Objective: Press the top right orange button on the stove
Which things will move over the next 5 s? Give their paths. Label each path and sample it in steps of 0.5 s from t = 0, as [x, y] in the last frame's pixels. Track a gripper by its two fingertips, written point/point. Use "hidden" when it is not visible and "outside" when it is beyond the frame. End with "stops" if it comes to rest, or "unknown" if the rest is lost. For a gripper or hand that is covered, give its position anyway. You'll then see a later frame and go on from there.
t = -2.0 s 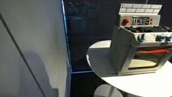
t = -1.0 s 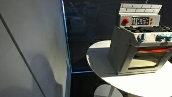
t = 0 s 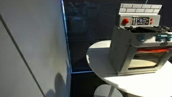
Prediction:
black robot gripper: outside outside outside outside [165, 12]/[171, 14] [161, 15]/[171, 16] [158, 16]/[171, 17] [156, 17]/[171, 19] [156, 18]/[171, 20] [156, 19]/[171, 21] [155, 20]/[171, 22]

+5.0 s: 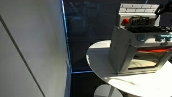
black robot gripper: [155, 20]/[171, 22] [155, 20]/[171, 22] [154, 21]/[171, 22] [154, 21]/[170, 22] [153, 20]/[169, 22] [153, 20]/[168, 22] [152, 20]/[167, 22] [152, 20]/[167, 21] [152, 19]/[168, 21] [152, 19]/[170, 20] outside

